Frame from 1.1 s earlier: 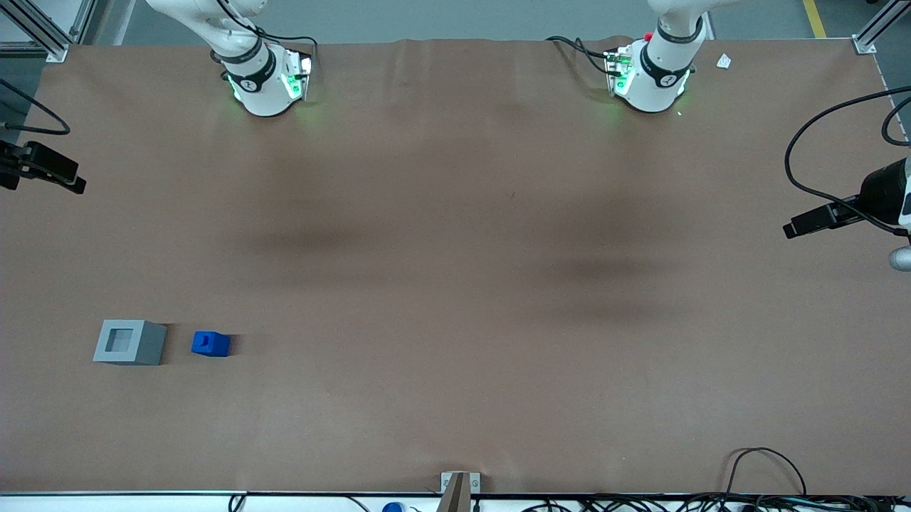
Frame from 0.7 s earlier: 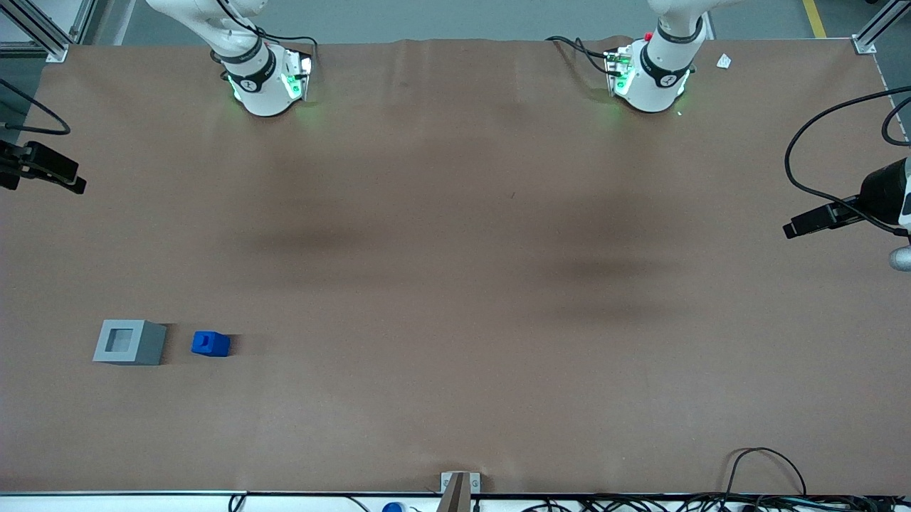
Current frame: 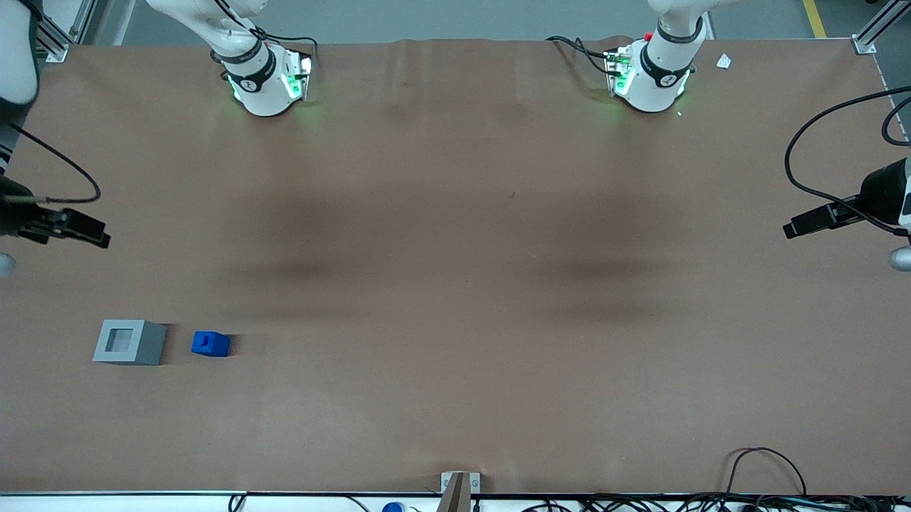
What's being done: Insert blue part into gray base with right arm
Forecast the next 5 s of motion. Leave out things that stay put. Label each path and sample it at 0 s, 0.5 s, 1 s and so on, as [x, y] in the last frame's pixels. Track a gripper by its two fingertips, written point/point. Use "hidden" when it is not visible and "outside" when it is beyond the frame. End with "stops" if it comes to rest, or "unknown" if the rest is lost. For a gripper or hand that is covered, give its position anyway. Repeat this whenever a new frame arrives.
blue part: [211, 344] [211, 344] [211, 344] [211, 344] [211, 344] [211, 344] [211, 344] [211, 344] [208, 347] [204, 349] [167, 338]
gripper: [51, 238]/[106, 242] [101, 282]/[149, 284] [131, 318]/[175, 321] [156, 339]/[197, 342] [177, 345]/[216, 347] [186, 348]/[224, 351] [185, 345]/[220, 348] [194, 346]/[219, 348] [197, 347]/[217, 348] [192, 351]/[213, 353] [151, 340]/[172, 343]

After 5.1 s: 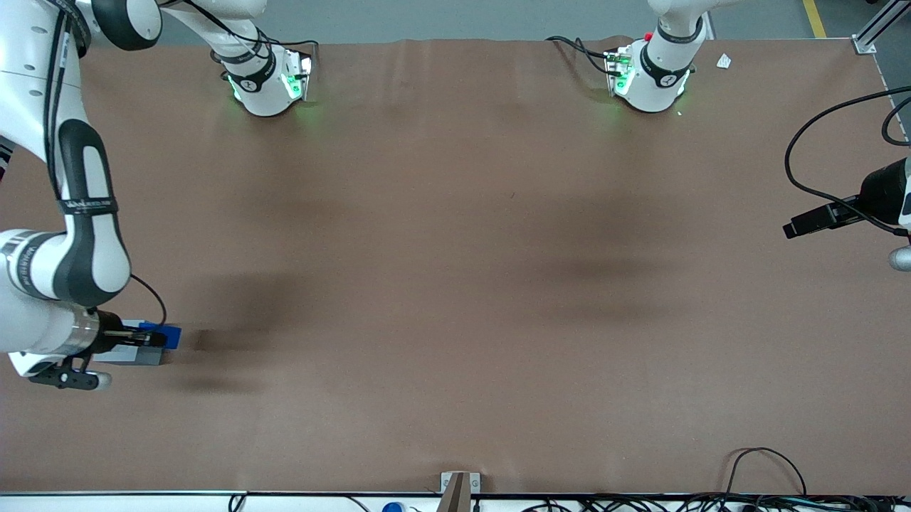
blue part: [161, 336] [129, 329] [112, 329] [111, 337] stops
gripper: [143, 338]/[164, 341] [108, 332]/[129, 332] [91, 333]/[113, 334] [93, 341]/[115, 342] [92, 340]/[114, 341] [95, 343]/[116, 344] [93, 343]/[119, 344] [78, 347]/[118, 348] [53, 324]/[97, 324] [41, 261]/[94, 260] [21, 191]/[81, 189]

